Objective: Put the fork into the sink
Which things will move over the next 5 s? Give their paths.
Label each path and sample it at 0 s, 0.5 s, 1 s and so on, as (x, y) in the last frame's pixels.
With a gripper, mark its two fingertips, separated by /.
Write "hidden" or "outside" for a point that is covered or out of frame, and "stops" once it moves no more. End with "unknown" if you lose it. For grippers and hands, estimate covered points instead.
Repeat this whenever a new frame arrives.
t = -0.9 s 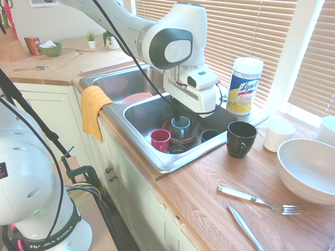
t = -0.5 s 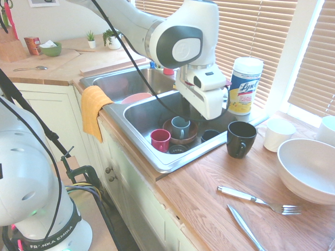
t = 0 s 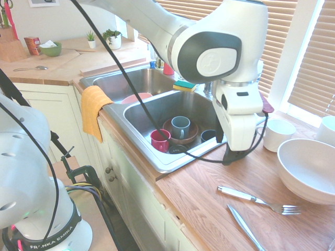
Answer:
white-handled fork: (259, 200) (259, 200) (259, 200) (259, 200) (259, 196) (254, 188) (215, 124) (189, 100) (185, 118) (186, 134) (186, 142)
large white bowl: (311, 170) (311, 170) (311, 170) (311, 170) (311, 170) (312, 163) stops
gripper: (208, 143)/(200, 128) (217, 162)/(212, 145) (220, 165)/(214, 148) (220, 163)/(215, 149) (218, 160)/(215, 152) (216, 156)/(216, 155) (195, 121)/(195, 121) (164, 94)/(164, 94) (165, 108)/(165, 108) (168, 119)/(167, 118) (167, 126)/(167, 126)

